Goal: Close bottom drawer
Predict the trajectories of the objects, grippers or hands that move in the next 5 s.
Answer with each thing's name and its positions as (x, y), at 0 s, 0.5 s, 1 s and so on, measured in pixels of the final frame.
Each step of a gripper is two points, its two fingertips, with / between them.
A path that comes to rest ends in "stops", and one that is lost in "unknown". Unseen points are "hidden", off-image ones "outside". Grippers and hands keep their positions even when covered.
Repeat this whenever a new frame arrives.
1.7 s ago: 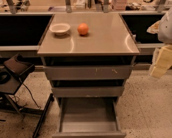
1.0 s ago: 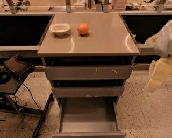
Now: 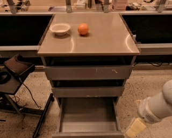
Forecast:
robot gripper with yellow fingers: (136, 102)/(126, 137) (135, 111)/(126, 137) (131, 119)/(124, 137) (127, 126)/(123, 137) (122, 133)/(121, 137) (123, 127)/(119, 137) (124, 120)/(117, 137) (122, 126)/(118, 137) (122, 133)/(121, 137) (122, 137)/(123, 137) (122, 137)/(123, 137)

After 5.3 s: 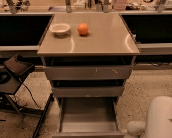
gray drawer: (89, 119) (89, 118) (89, 116) (88, 113) (88, 111) (88, 111) (88, 111) (88, 111) (88, 110) (88, 105) (88, 102)
robot gripper with yellow fingers: (122, 137)/(123, 137) (118, 136)/(119, 137) (116, 133)/(120, 137) (115, 126)/(122, 137) (115, 117)/(124, 137) (114, 121)/(124, 137) (113, 125)/(124, 137) (115, 126)/(124, 137) (118, 123)/(126, 137) (119, 116)/(125, 136) (120, 112)/(124, 134)

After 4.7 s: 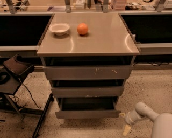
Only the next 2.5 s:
gray drawer: (88, 103) (88, 102) (88, 102) (88, 101) (88, 100) (88, 97)
robot gripper with yellow fingers: (119, 114)/(124, 135) (121, 111)/(124, 133) (119, 112)/(123, 132) (113, 113)/(120, 130) (114, 109)/(120, 126) (119, 102)/(121, 122)

